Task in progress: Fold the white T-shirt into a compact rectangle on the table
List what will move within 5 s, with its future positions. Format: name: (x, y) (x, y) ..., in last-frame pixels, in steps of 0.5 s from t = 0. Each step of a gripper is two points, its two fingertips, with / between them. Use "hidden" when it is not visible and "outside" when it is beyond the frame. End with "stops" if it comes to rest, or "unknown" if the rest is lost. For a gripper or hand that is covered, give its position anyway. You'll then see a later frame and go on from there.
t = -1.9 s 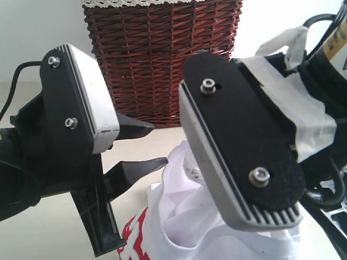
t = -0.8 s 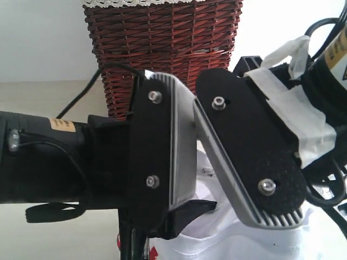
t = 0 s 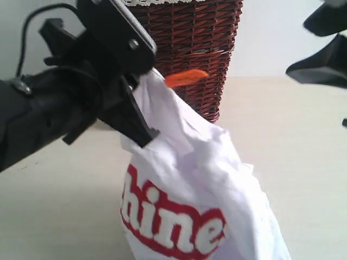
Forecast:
white T-shirt with red lettering: (195, 190) (112, 169) (98, 162) (107, 153) (102, 162) (99, 168) (101, 167) (106, 166) (111, 165) (113, 152) (62, 143)
robot's left gripper: (143, 67)/(145, 70) (16, 58)/(19, 59) (17, 42)/(83, 69) outside/(38, 31) (31, 65)/(56, 66) (38, 55)/(59, 47) (85, 137)/(64, 178) (80, 150)/(44, 182) (91, 147)/(89, 149) (57, 48)/(58, 52) outside
robot's right gripper: (294, 78)/(312, 29) (303, 67)/(325, 21) (297, 83)/(315, 36) (296, 84)/(315, 37) (296, 84)/(315, 37) (295, 84)/(314, 36) (295, 83)/(314, 36) (295, 83)/(314, 36) (292, 79)/(311, 31) stops

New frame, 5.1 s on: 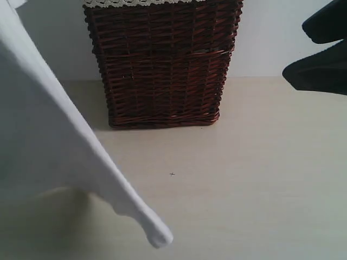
white T-shirt with red lettering: (51, 141) (50, 157) (55, 154) (43, 193) (51, 216) (54, 219) (53, 221) (41, 215) (30, 198) (33, 202) (39, 197)
robot's left gripper: outside outside outside outside outside (32, 98)/(58, 106) (93, 220)/(86, 258) (10, 204)/(10, 206) outside stops
robot's right gripper: (291, 79)/(311, 32) (247, 177)/(251, 118) (182, 180)/(204, 155) (175, 130)/(197, 108) (176, 139)/(198, 117) (197, 126)/(220, 108) (202, 121)/(226, 106) (201, 121)/(225, 107) (158, 174)/(174, 154) (91, 187)/(103, 154) (71, 222)/(89, 174)

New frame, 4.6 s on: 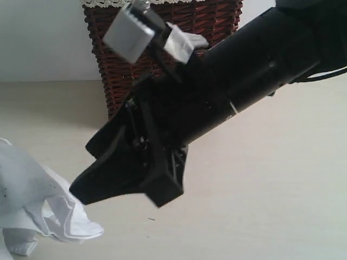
white T-shirt with red lettering: (34, 203) (40, 195) (46, 188) (66, 184) (111, 193) (107, 198) (100, 203) (100, 203) (100, 203) (100, 202) (100, 199)
robot's left gripper: outside outside outside (16, 169)/(16, 171) (117, 199)/outside (78, 96)/(101, 128) (25, 127)/(46, 137) (30, 148)/(45, 163) (85, 157)/(90, 162) (138, 166)/(139, 168) (121, 139)/(123, 140)
robot's right gripper: (75, 195)/(90, 154) (65, 215)/(86, 169) (68, 189)/(84, 167) (136, 99)/(137, 98) (179, 76)/(180, 75) (218, 104)/(219, 102) (235, 90)/(253, 76) (162, 207)/(166, 195) outside (169, 256)/(169, 256) (170, 259)/(170, 258)

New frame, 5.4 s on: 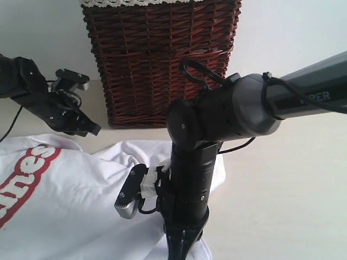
white T-shirt with red lettering: (100, 199) (100, 199) (101, 199) (102, 199) (103, 197) (104, 195) (107, 192) (109, 191) (110, 191) (106, 185) (96, 167)
robot's left gripper: (89, 130)/(91, 131) (16, 145)/(19, 145) (19, 105)/(22, 105) (31, 159)/(32, 159) (38, 151)/(38, 151) (3, 144)/(4, 144) outside outside (79, 220)/(82, 238) (83, 243)/(84, 247) (108, 129)/(109, 130)
robot's right gripper: (178, 254)/(178, 253) (205, 145)/(205, 145) (195, 158)/(195, 158) (205, 153)/(205, 153) (205, 154)/(206, 153) (206, 154)/(206, 154) (235, 151)/(235, 151) (235, 122)/(236, 121) (236, 113)/(250, 107) (226, 105)/(240, 100) (225, 104)/(239, 99)

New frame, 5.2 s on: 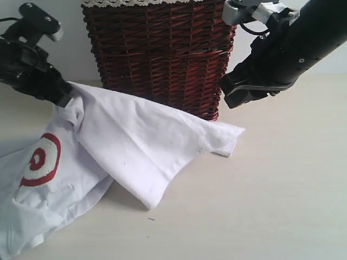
white T-shirt with red lettering: (92, 160) (87, 165) (87, 165) (88, 165) (95, 163) (102, 161) (106, 158) (107, 157) (108, 153) stops
robot's left gripper: (67, 85)/(75, 91) (22, 69)/(52, 77) (23, 67)/(52, 71) (23, 67)/(53, 71) (24, 69)/(53, 73) (43, 86)/(66, 92) (75, 93)/(91, 104) (105, 166)/(122, 190) (83, 116)/(105, 136) (89, 109)/(92, 112) (92, 153)/(113, 186)
robot's right gripper: (225, 104)/(239, 98) (176, 187)/(187, 167) (141, 202)/(155, 180) (149, 199)/(155, 191) (179, 147)/(180, 146) (206, 94)/(207, 92) (242, 75)/(243, 73) (237, 70)/(238, 68) (232, 74)/(234, 72) (232, 74)/(233, 73) (240, 65)/(242, 63)

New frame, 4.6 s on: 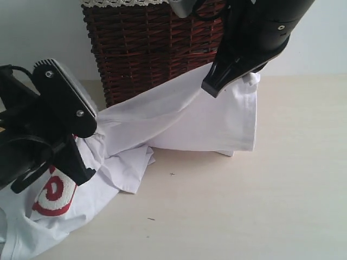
white T-shirt with red lettering: (108, 153) (108, 154) (108, 154) (108, 154) (108, 154) (108, 154) (108, 154) (108, 154) (106, 158) (107, 169) (118, 176)
robot's left gripper: (85, 103)/(85, 104) (104, 175)/(122, 208) (108, 143)/(116, 158) (108, 110)/(111, 112) (103, 146)/(104, 147) (109, 181)/(87, 227) (114, 166)/(104, 195) (111, 165)/(103, 183) (80, 160)/(80, 160) (57, 125)/(56, 126) (62, 254)/outside
robot's right gripper: (234, 71)/(236, 70) (240, 65)/(241, 64) (237, 67)/(238, 65) (236, 68)/(238, 66) (236, 68)/(238, 66) (236, 68)/(237, 66) (235, 68)/(237, 67) (235, 69)/(236, 67) (237, 67)/(238, 65) stops

